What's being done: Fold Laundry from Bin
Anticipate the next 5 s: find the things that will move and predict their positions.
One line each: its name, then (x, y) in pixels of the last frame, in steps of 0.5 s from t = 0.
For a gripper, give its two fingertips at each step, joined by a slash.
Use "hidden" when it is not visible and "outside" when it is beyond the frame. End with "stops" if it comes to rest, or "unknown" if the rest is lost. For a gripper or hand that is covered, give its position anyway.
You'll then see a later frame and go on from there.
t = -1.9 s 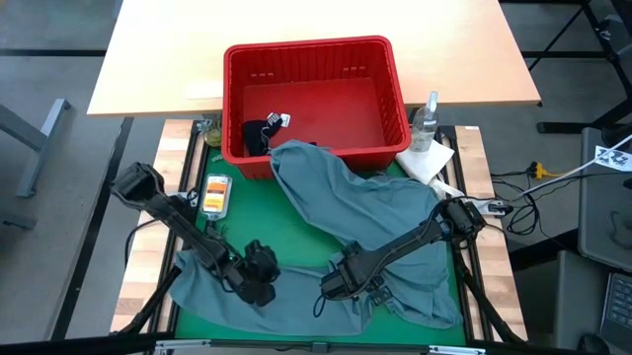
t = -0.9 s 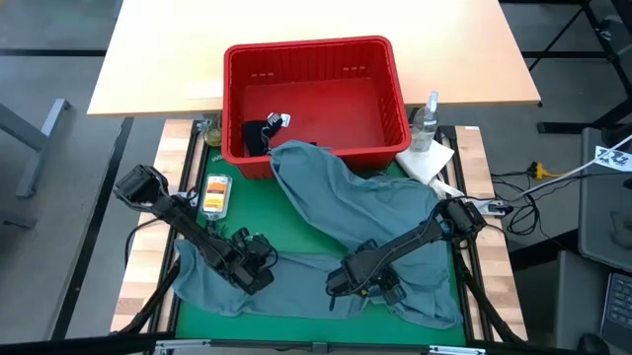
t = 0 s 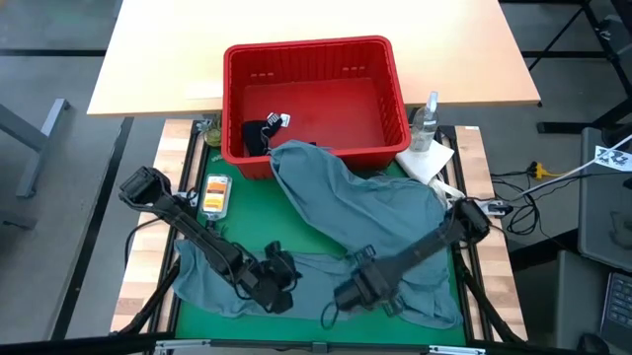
left gripper: (282, 259)/(292, 273) (317, 266)/(325, 278) (336, 255)/(342, 265) (340, 243)/(344, 249) (340, 241)/(344, 246) (341, 243)/(345, 247) (347, 247)/(350, 251) (341, 247)/(343, 254) (287, 245)/(287, 262) (236, 269)/(233, 286) (200, 283)/(195, 303)
right gripper: (346, 263)/(357, 254) (350, 284)/(365, 277) (353, 298)/(369, 294) (357, 307)/(369, 304) (358, 307)/(367, 304) (357, 301)/(362, 299) (366, 305)/(371, 303) (373, 306)/(379, 304) (367, 294)/(377, 289) (352, 274)/(363, 269) (346, 266)/(356, 260)

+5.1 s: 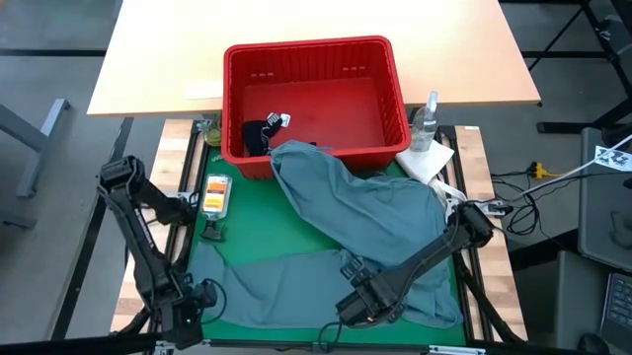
teal long-sleeved shirt: (343, 250) (343, 250) (343, 250) (343, 250) (343, 251) (346, 252) (355, 249) (364, 247) stops
left gripper: (196, 284)/(190, 306) (193, 280)/(185, 302) (193, 276)/(184, 299) (193, 279)/(188, 293) (193, 286)/(191, 292) (208, 293)/(206, 299) (264, 300)/(264, 305) (320, 307)/(322, 312) (344, 307)/(344, 312) (347, 307)/(347, 312) (351, 295)/(346, 317)

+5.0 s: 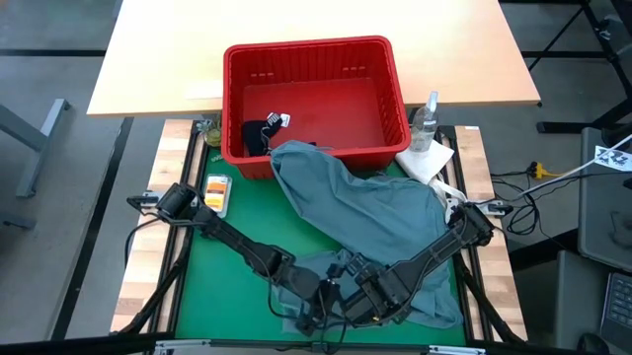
left gripper: (351, 295)/(346, 317) (329, 300)/(320, 322) (305, 314)/(294, 334) (302, 317)/(287, 334) (304, 318)/(287, 332) (306, 318)/(292, 331) (305, 320)/(298, 329) (300, 322)/(297, 326) (295, 311)/(293, 316) (315, 286)/(316, 291) (347, 278)/(348, 283)
right gripper: (348, 264)/(357, 258) (349, 290)/(361, 283) (350, 319)/(362, 310) (347, 329)/(358, 319) (346, 329)/(357, 319) (346, 328)/(357, 319) (349, 325)/(356, 319) (349, 327)/(353, 324) (339, 341)/(343, 337) (331, 346)/(335, 342) (353, 330)/(357, 328)

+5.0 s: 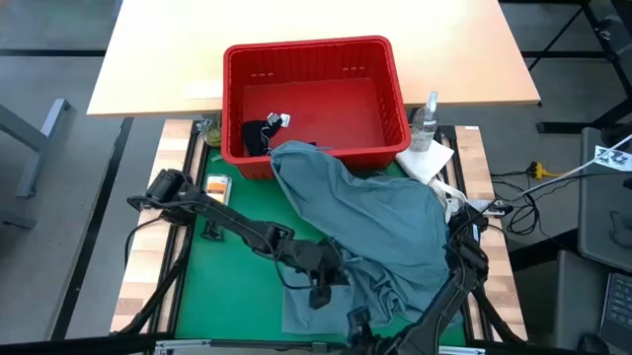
teal long-sleeved shirt: (367, 245) (367, 245) (367, 245) (367, 245) (367, 245) (367, 245) (367, 245) (367, 245) (367, 245) (360, 245) (343, 250)
left gripper: (347, 278)/(348, 283) (357, 272)/(357, 277) (359, 268)/(357, 278) (351, 266)/(347, 281) (309, 282)/(300, 298) (285, 293)/(274, 310) (286, 286)/(275, 307) (287, 286)/(279, 303) (287, 291)/(284, 297) (267, 290)/(264, 296) (227, 294)/(224, 300)
right gripper: (353, 330)/(357, 328) (374, 320)/(379, 319) (376, 319)/(383, 318) (378, 318)/(387, 317) (381, 318)/(390, 317) (381, 318)/(390, 317) (379, 318)/(388, 317) (379, 318)/(388, 317) (379, 318)/(388, 317) (377, 316)/(386, 315) (369, 311)/(378, 309)

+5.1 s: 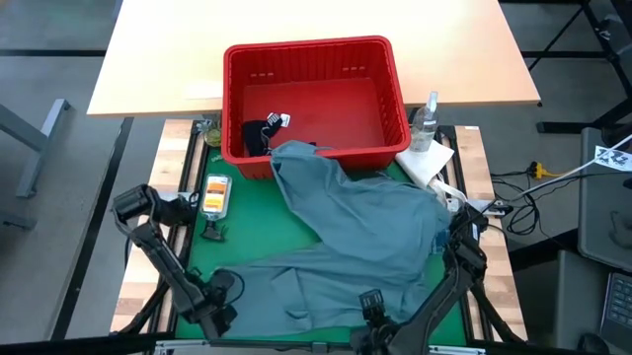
left gripper: (221, 295)/(218, 301) (216, 292)/(211, 305) (216, 286)/(208, 308) (241, 281)/(234, 302) (265, 267)/(256, 288) (271, 266)/(261, 286) (277, 265)/(266, 284) (280, 265)/(269, 282) (280, 268)/(276, 276) (302, 259)/(300, 265) (315, 248)/(314, 253)
right gripper: (367, 311)/(377, 309) (357, 303)/(367, 300) (353, 302)/(362, 299) stops

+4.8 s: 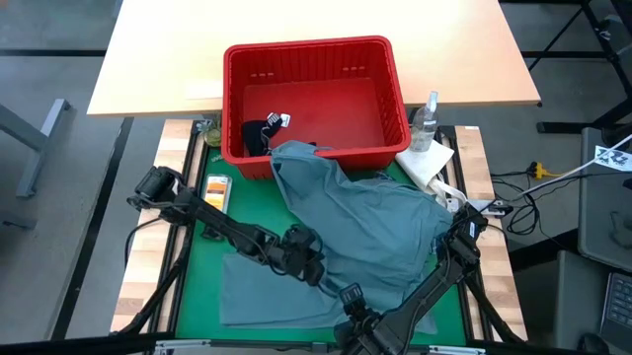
teal long-sleeved shirt: (343, 248) (343, 248) (343, 248) (343, 248) (344, 247) (345, 247) (345, 247) (345, 247) (344, 244) (343, 239) (342, 235)
left gripper: (315, 246)/(314, 251) (315, 251)/(314, 257) (335, 253)/(336, 263) (313, 264)/(312, 280) (312, 266)/(308, 282) (316, 271)/(310, 285) (313, 279)/(309, 292) (309, 288)/(308, 300) (297, 294)/(296, 304) (278, 298)/(277, 305) (264, 301)/(262, 307)
right gripper: (350, 304)/(359, 301) (350, 304)/(359, 301) (354, 314)/(363, 310) (354, 314)/(363, 310) (354, 314)/(364, 310) (362, 319)/(372, 315) (374, 327)/(385, 323) (386, 334)/(398, 330) (386, 324)/(396, 321) (378, 302)/(386, 300) (371, 285)/(377, 283)

